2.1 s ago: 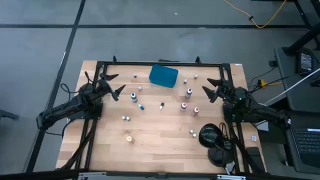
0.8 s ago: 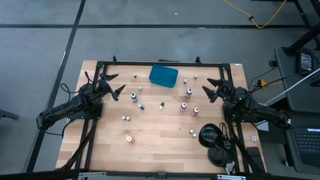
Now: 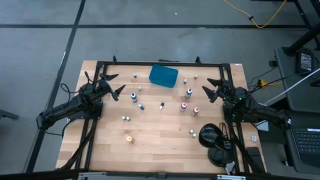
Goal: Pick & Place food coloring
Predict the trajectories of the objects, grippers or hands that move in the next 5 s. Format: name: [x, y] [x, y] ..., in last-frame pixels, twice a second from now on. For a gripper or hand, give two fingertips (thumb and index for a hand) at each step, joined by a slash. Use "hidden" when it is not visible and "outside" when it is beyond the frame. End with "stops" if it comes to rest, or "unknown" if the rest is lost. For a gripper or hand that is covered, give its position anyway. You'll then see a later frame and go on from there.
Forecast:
robot's left gripper: [119, 75]/[126, 85] [119, 75]/[126, 85] [119, 75]/[126, 85] [118, 74]/[126, 85] [119, 75]/[125, 83] [116, 72]/[121, 80] [109, 59]/[116, 69] [113, 49]/[122, 59] [113, 51]/[122, 62] [121, 63]/[129, 74] [124, 65]/[135, 72]

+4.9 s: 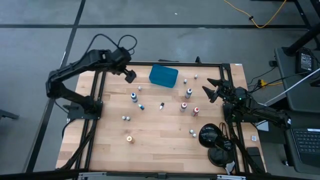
small white-capped food coloring bottle: hidden [135, 75] [135, 75] [135, 75] [135, 75] [135, 75] [135, 75] [135, 75] [135, 75] [138, 71] [145, 71]
operator's hand: outside outside [126, 172]/[123, 172] [134, 161]/[130, 163] [134, 161]/[130, 163] [134, 161]/[130, 163] [134, 161]/[130, 163] [134, 161]/[130, 164] [133, 162]/[129, 165] [134, 169]/[130, 170] [139, 177]/[135, 176]
robot's left gripper: [124, 65]/[134, 74] [124, 64]/[135, 69] [127, 65]/[138, 69] [129, 68]/[139, 73] [131, 73]/[140, 78] [131, 73]/[140, 77] [132, 73]/[137, 76] [133, 74]/[137, 76] [134, 74]/[136, 75] [138, 70]/[140, 71] [145, 67]/[147, 68]

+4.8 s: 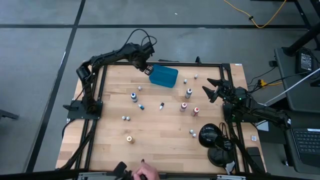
small white-capped food coloring bottle: [142, 69] [150, 73] hidden hidden hidden [153, 80] stops
operator's hand: [135, 175]/[132, 174] [143, 179]/[140, 179] [152, 176]/[148, 176] [160, 173]/[155, 174] [161, 173]/[155, 174] [162, 172]/[156, 174] [148, 175]/[142, 174] [135, 179]/[129, 174] outside outside outside
robot's left gripper: [142, 68]/[144, 69] [150, 66]/[151, 68] [154, 71]/[154, 73] [153, 76]/[154, 78] [154, 78]/[155, 80] [153, 77]/[154, 81] [153, 72]/[156, 77] [151, 64]/[155, 71] [147, 66]/[151, 72] [137, 75]/[141, 81] [138, 81]/[143, 86]

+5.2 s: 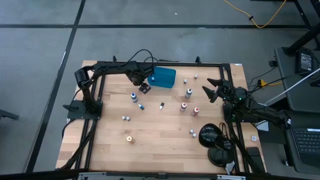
robot's left gripper: [138, 83]/[142, 88] [138, 87]/[143, 91] [139, 88]/[141, 90] [139, 87]/[140, 88] [138, 81]/[139, 83] [141, 76]/[142, 77] [147, 72]/[149, 74] [156, 75]/[156, 76] [156, 79]/[156, 81] stops

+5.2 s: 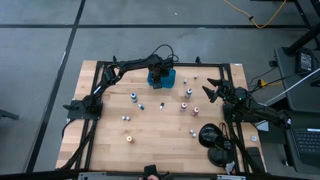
robot's left gripper: [155, 79]/[156, 82] [155, 75]/[156, 80] [156, 69]/[159, 76] [153, 69]/[156, 77] [129, 82]/[136, 88] [119, 101]/[125, 107] [121, 110]/[124, 118] [121, 113]/[124, 121] [123, 113]/[125, 121] [124, 114]/[125, 120] [124, 115]/[125, 118]

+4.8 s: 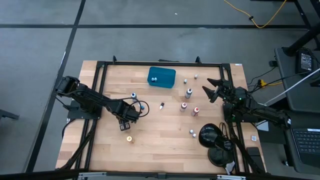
robot's left gripper: [124, 115]/[125, 119] [124, 116]/[124, 118] [122, 105]/[123, 107] [123, 95]/[124, 97] [139, 78]/[141, 80] [152, 70]/[153, 72] [154, 71]/[155, 73] [154, 74]/[155, 76] [153, 75]/[154, 76] [153, 76]/[154, 77] [152, 78]/[153, 79]

